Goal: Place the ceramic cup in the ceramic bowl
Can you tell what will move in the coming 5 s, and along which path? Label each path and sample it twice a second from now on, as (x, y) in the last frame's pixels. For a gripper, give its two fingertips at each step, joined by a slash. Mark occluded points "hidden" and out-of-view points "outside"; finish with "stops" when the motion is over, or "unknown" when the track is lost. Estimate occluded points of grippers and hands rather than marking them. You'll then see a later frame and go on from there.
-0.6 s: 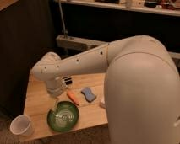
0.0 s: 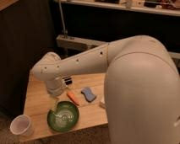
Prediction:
white cup: (22, 125) (22, 125) (22, 125) (22, 125) (22, 125) (22, 125) (22, 125) (22, 125) (22, 125) (24, 123) (33, 113)
robot's right gripper: (54, 109)/(66, 91) (54, 109)/(66, 91) (54, 109)/(66, 91) (54, 109)/(66, 91) (43, 102)/(59, 86) (29, 108)/(46, 91) (21, 113)/(38, 96) (20, 121)/(35, 103) (21, 124)/(32, 109) (25, 119)/(28, 114) (32, 105)/(33, 104)

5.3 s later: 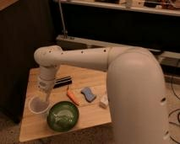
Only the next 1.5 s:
white cup: (40, 106) (55, 111) (63, 114) (64, 115)
robot's right gripper: (44, 100)/(45, 99) (58, 104)/(58, 103) (64, 110)/(68, 105) (62, 113)/(72, 100)

